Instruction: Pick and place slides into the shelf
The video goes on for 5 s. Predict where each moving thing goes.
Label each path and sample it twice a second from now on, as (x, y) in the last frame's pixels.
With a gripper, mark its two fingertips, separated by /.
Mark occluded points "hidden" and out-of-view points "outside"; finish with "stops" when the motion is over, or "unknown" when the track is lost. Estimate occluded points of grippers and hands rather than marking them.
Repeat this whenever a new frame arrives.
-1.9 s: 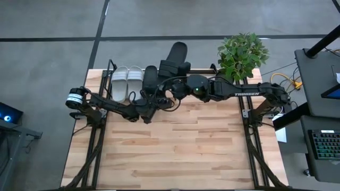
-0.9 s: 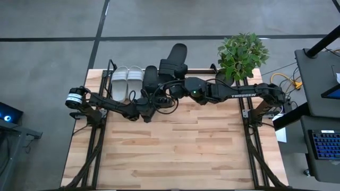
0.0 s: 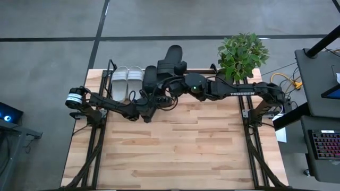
black slide sandal: (169, 67) (168, 68) (167, 69) (165, 71) (163, 74) (161, 76) (164, 78) (162, 82) (165, 82) (166, 85) (166, 85)
robot's left gripper: (164, 80)/(165, 82) (162, 80)/(163, 81) (162, 80)/(163, 82) (159, 79)/(161, 83) (147, 78)/(152, 83) (132, 76)/(139, 81) (131, 76)/(137, 80) stops
robot's right gripper: (169, 70)/(169, 70) (167, 69)/(167, 69) (166, 69)/(166, 69) (166, 68)/(166, 68) (166, 68)/(166, 68) (163, 72)/(163, 72) (166, 78)/(166, 78) (165, 83)/(165, 83) (167, 84)/(167, 84) stops

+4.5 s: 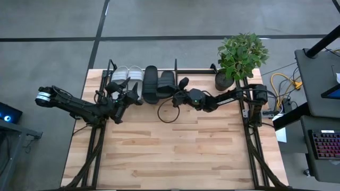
robot's right gripper: (168, 85)/(168, 85) (169, 86)/(169, 86) (168, 85)/(169, 84) (170, 87)/(171, 84) (170, 88)/(171, 83) (165, 91)/(166, 86) (166, 95)/(167, 95) (168, 98)/(168, 98) (168, 97)/(168, 97) (165, 100)/(165, 99) (164, 105)/(164, 102)

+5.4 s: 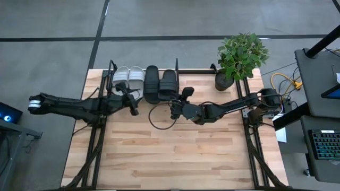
robot's left gripper: (139, 89)/(142, 96) (147, 94)/(149, 101) (147, 89)/(149, 96) (145, 88)/(147, 94) (146, 90)/(147, 93) (147, 91)/(147, 91) (146, 91)/(146, 91) (145, 90)/(145, 91) (144, 91)/(144, 92) stops
robot's right gripper: (170, 95)/(171, 93) (177, 89)/(178, 86) (178, 89)/(179, 87) (178, 90)/(180, 88) (179, 90)/(180, 88) (179, 90)/(180, 88) (171, 101)/(171, 99) (168, 109)/(169, 104) (169, 105)/(170, 100) stops

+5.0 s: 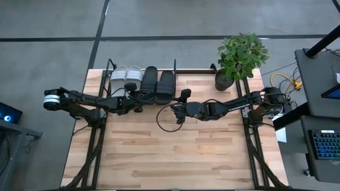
robot's left gripper: (142, 91)/(142, 91) (140, 90)/(140, 91) (141, 91)/(141, 91) (144, 92)/(146, 98) (152, 100)/(152, 108) (149, 96)/(149, 97) (140, 102)/(140, 102) (125, 106)/(125, 106) (129, 114)/(129, 114) (133, 116)/(133, 116) (133, 115)/(133, 115)
robot's right gripper: (170, 104)/(171, 98) (170, 104)/(171, 99) (170, 104)/(171, 99) (170, 104)/(171, 99) (171, 102)/(172, 97) (177, 99)/(178, 96) (178, 99)/(178, 97) (178, 99)/(179, 97) (178, 100)/(179, 97) (178, 99)/(179, 97) (186, 107)/(186, 105)

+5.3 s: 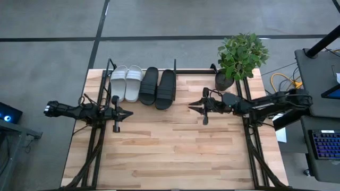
robot's right gripper: (188, 106)/(188, 104) (192, 93)/(192, 92) (206, 93)/(206, 93) (209, 99)/(209, 99) (214, 106)/(214, 106) (215, 109)/(215, 109) stops

